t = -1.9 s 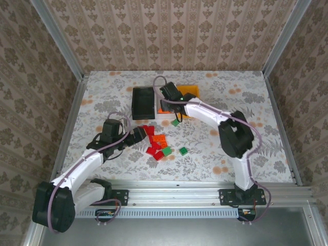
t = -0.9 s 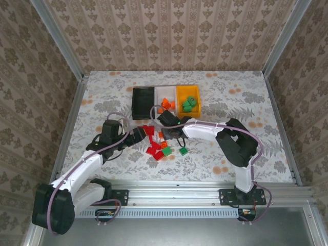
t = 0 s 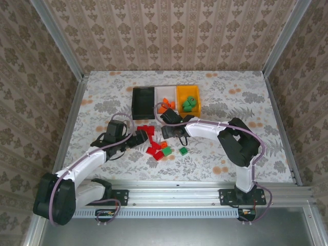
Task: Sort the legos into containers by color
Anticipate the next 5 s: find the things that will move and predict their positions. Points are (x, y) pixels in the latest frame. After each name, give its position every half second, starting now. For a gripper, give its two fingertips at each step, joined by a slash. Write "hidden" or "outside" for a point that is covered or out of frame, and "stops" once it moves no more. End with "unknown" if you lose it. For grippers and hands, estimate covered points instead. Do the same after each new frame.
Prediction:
red lego brick: (146, 130) (146, 130) (146, 130) (146, 130) (147, 130) (152, 131) (154, 132) (154, 131) (154, 131) (154, 131) hidden
red lego brick: (151, 131) (151, 131) (151, 131) (151, 131) (153, 131) (157, 131) (159, 131) (160, 130) (160, 130) (160, 130) hidden
robot's left gripper: (132, 143)/(145, 136) (131, 143)/(145, 136) (132, 137)/(146, 131) (130, 136)/(143, 131) (135, 128)/(142, 126) (139, 130)/(149, 129) (138, 130)/(147, 129) (141, 127)/(146, 127) (140, 114)/(145, 114) (144, 102)/(151, 102) (143, 110)/(158, 110)
robot's right gripper: (167, 133)/(180, 129) (170, 132)/(179, 129) (161, 96)/(172, 93) (162, 97)/(175, 93) (175, 111)/(189, 107) (181, 116)/(196, 112) (183, 119)/(197, 115) (184, 125)/(197, 123) stops

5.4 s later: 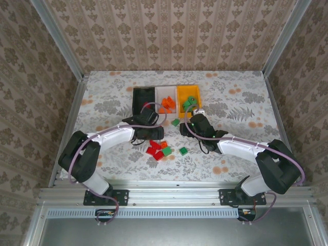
red lego brick: hidden hidden (154, 130) (154, 129) hidden hidden hidden (145, 109) hidden (145, 109) (144, 109)
robot's left gripper: (147, 135)/(160, 135) (147, 134)/(157, 134) (141, 133)/(150, 132) (144, 128)/(153, 129) (144, 127)/(152, 128) (146, 126)/(150, 126) (142, 93)/(146, 93) (141, 99)/(151, 100) (148, 113)/(163, 115) (156, 129)/(167, 131) (156, 125)/(160, 126)

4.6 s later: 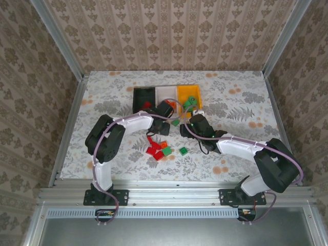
narrow red lego brick: (150, 139) (150, 139) (150, 139) (150, 139) (150, 139) hidden hidden hidden hidden hidden (140, 112)
robot's left gripper: (156, 129)/(165, 131) (155, 119)/(159, 120) (140, 97)/(145, 97) (142, 96)/(150, 97) (138, 108)/(152, 109) (144, 141)/(154, 138) (147, 139)/(150, 138) (144, 112)/(146, 112) (146, 100)/(149, 100) (142, 100)/(158, 99) (150, 137)/(163, 141)
robot's right gripper: (184, 126)/(197, 126) (182, 127)/(195, 126) (172, 128)/(187, 126) (173, 128)/(188, 127) stops

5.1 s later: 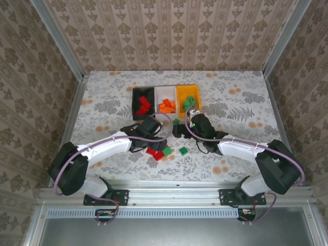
red lego brick: (159, 156) (159, 156) (159, 158) (158, 160) (158, 162) hidden hidden hidden hidden hidden hidden
robot's left gripper: (151, 139)/(163, 144) (151, 144)/(161, 147) (147, 140)/(154, 142) (145, 131)/(152, 133) (143, 97)/(150, 97) (137, 99)/(151, 99) (142, 132)/(157, 134) (149, 159)/(162, 160) (153, 160)/(159, 160) (145, 135)/(150, 135) (142, 98)/(147, 97)

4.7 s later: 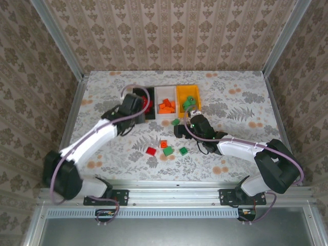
red lego brick: (151, 151) (151, 151) (151, 151) (151, 151) (151, 151) (151, 151) (151, 151) (151, 152) (146, 126) hidden hidden
robot's left gripper: (135, 116)/(140, 115) (141, 93)/(146, 92) (139, 95)/(150, 94) (142, 137)/(155, 132) (144, 159)/(152, 150) (149, 157)/(156, 147) (148, 155)/(153, 147) (148, 156)/(152, 150) (147, 130)/(150, 125) (135, 98)/(140, 94) (134, 95)/(142, 92)

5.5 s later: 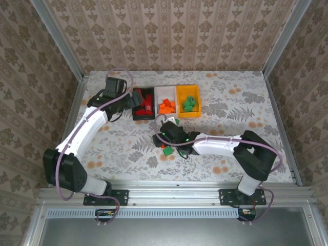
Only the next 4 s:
small orange lego brick: (163, 144) hidden hidden hidden hidden hidden (160, 97) stops
robot's left gripper: (121, 106)/(138, 99) (130, 107)/(145, 100) (131, 109)/(145, 102) (130, 109)/(144, 101) (130, 109)/(144, 101) (136, 112)/(148, 103) (137, 111)/(148, 101) (138, 111)/(149, 101) (142, 112)/(152, 102)
robot's right gripper: (157, 136)/(174, 131) (158, 142)/(173, 138) (159, 140)/(167, 138) (161, 143)/(167, 140) (156, 133)/(161, 131) (162, 96)/(167, 95) (162, 100)/(171, 97) (158, 144)/(171, 136) (162, 152)/(173, 145)

